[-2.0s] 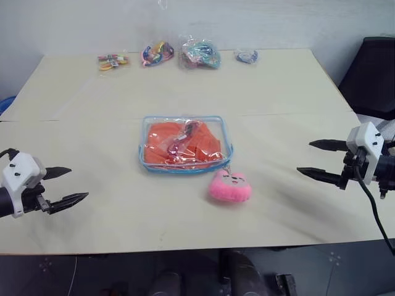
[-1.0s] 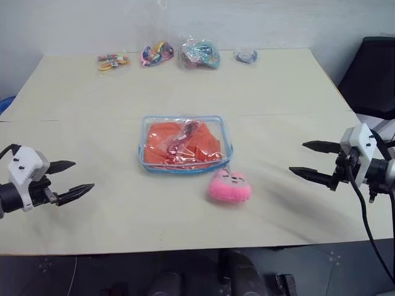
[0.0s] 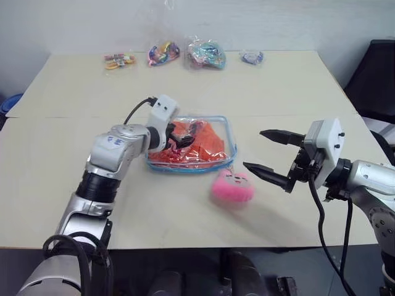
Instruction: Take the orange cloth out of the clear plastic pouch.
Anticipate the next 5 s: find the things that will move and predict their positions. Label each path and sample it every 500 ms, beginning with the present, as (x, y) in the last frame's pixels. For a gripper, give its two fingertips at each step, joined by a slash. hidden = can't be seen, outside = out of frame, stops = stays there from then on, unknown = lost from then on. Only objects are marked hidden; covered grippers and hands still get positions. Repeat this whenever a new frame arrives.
clear pouch with blue trim: (186, 144) (186, 144) (186, 144) (186, 144) (186, 144) (186, 144) (181, 149) (173, 156) stops
orange cloth: (184, 145) (184, 145) (184, 145) (184, 145) (184, 145) (184, 145) (178, 150) (170, 156) stops
red hair ties in clear wrapper: (185, 139) (185, 139) (107, 145) (76, 145) stops
left gripper: (177, 126)/(195, 138) (191, 133)/(193, 135) (103, 137)/(105, 140) (72, 147)/(78, 154) (114, 149)/(117, 164) (156, 152)/(155, 173) (151, 163)/(150, 176) (139, 176)/(139, 179) (142, 164)/(142, 184) (157, 164)/(157, 189) (161, 162)/(162, 189)
right gripper: (259, 133)/(243, 163) (258, 134)/(241, 165) (242, 139)/(230, 173) (234, 143)/(226, 178) (236, 148)/(228, 182) (241, 150)/(231, 184) (242, 152)/(233, 186) (242, 152)/(235, 187) (246, 156)/(236, 189) (251, 171)/(238, 195) (247, 186)/(241, 196)

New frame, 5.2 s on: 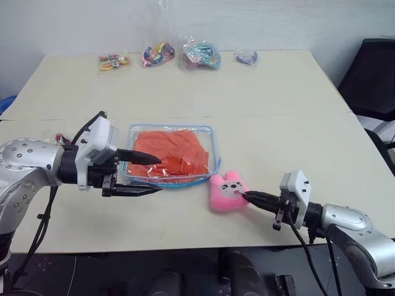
pink plush keychain: (229, 192) (218, 192) (205, 192) (197, 190) (194, 192) (194, 193) (194, 193) (192, 194) (189, 195) (189, 194) (180, 191)
left gripper: (162, 162)/(163, 188) (162, 164)/(163, 191) (163, 168)/(163, 194) (166, 175)/(166, 201) (173, 177)/(174, 201) (179, 182)/(180, 198) (183, 190)/(183, 197) (183, 195)/(183, 197) (181, 196)/(181, 198) (181, 195)/(181, 197) (171, 191)/(170, 193)
right gripper: (244, 192)/(242, 195) (230, 195)/(227, 198) (211, 197)/(209, 200) (204, 194)/(201, 208) (212, 191)/(208, 216) (218, 177)/(215, 204) (220, 163)/(217, 190) (219, 155)/(216, 181) (212, 156)/(213, 175) (208, 159)/(210, 168) (213, 161)/(215, 164)

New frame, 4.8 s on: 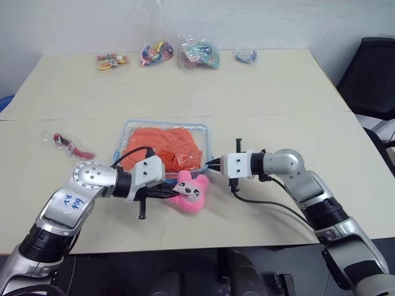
clear pouch with blue trim: (164, 152) (181, 146) (204, 145) (203, 148) (203, 152) (205, 152) (208, 152) (214, 152) (220, 151) (222, 152) (223, 152)
orange cloth: (161, 152) (178, 146) (199, 144) (199, 148) (199, 152) (200, 153) (203, 153) (210, 153) (217, 153) (220, 154) (220, 153)
pink plush keychain: (188, 192) (167, 189) (118, 166) (124, 168) (129, 170) (130, 170) (134, 169) (141, 169) (148, 169) (155, 169) (156, 169)
left gripper: (180, 193)/(180, 195) (157, 188)/(157, 191) (107, 163)/(108, 166) (109, 161)/(113, 174) (111, 159)/(119, 182) (151, 148)/(149, 177) (177, 145)/(172, 170) (186, 149)/(183, 164) (196, 153)/(195, 158) (201, 157)/(200, 158) (202, 156)/(201, 158)
right gripper: (206, 163)/(207, 166) (224, 158)/(226, 161) (244, 162)/(246, 165) (246, 160)/(244, 177) (248, 158)/(243, 188) (242, 163)/(235, 198) (238, 170)/(229, 204) (237, 176)/(230, 201) (237, 181)/(231, 198) (233, 171)/(230, 181) (236, 162)/(228, 179)

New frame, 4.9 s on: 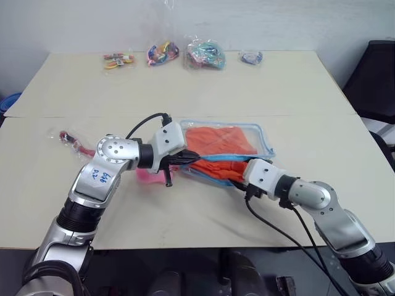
clear pouch with blue trim: (223, 152) (223, 152) (223, 150) (220, 149) (222, 150) (222, 150) (222, 149) (218, 140) (218, 139) (226, 145) (234, 150)
orange cloth: (220, 154) (221, 153) (220, 151) (217, 149) (220, 150) (220, 150) (220, 149) (216, 141) (217, 141) (223, 151) (229, 161)
pink plush keychain: (156, 169) (156, 169) (157, 169) (157, 170) (160, 170) (160, 170) (160, 170) (160, 170) (160, 170) (163, 170) (166, 170)
left gripper: (201, 156)/(201, 158) (204, 157)/(203, 158) (206, 156)/(205, 158) (206, 154)/(206, 157) (206, 153)/(206, 156) (207, 153)/(206, 156) (207, 153)/(207, 155) (207, 152)/(206, 154) (207, 152)/(206, 154) (212, 149)/(211, 151) (217, 146)/(216, 148)
right gripper: (236, 162)/(228, 179) (235, 161)/(226, 179) (228, 155)/(224, 174) (221, 155)/(217, 173) (219, 160)/(219, 177) (220, 157)/(219, 174) (219, 154)/(217, 171) (218, 142)/(214, 158) (217, 153)/(217, 156) (222, 164)/(222, 167) (228, 176)/(227, 179)

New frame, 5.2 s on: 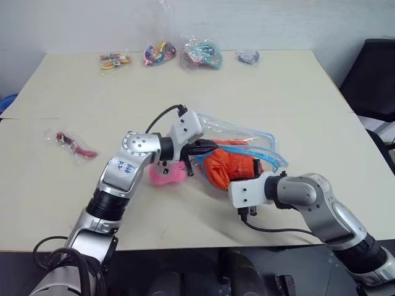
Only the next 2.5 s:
clear pouch with blue trim: (237, 152) (231, 147) (222, 140) (216, 137) stops
orange cloth: (231, 165) (266, 146) (308, 119) (326, 124) (311, 153) (305, 165)
left gripper: (218, 145)/(218, 147) (207, 145)/(208, 148) (194, 146)/(196, 150) (188, 145)/(190, 160) (193, 150)/(190, 171) (196, 152)/(192, 175)
right gripper: (230, 180)/(230, 183) (273, 152)/(273, 155) (324, 113)/(324, 117) (344, 116)/(342, 123) (327, 154)/(320, 170) (323, 174)/(309, 199)

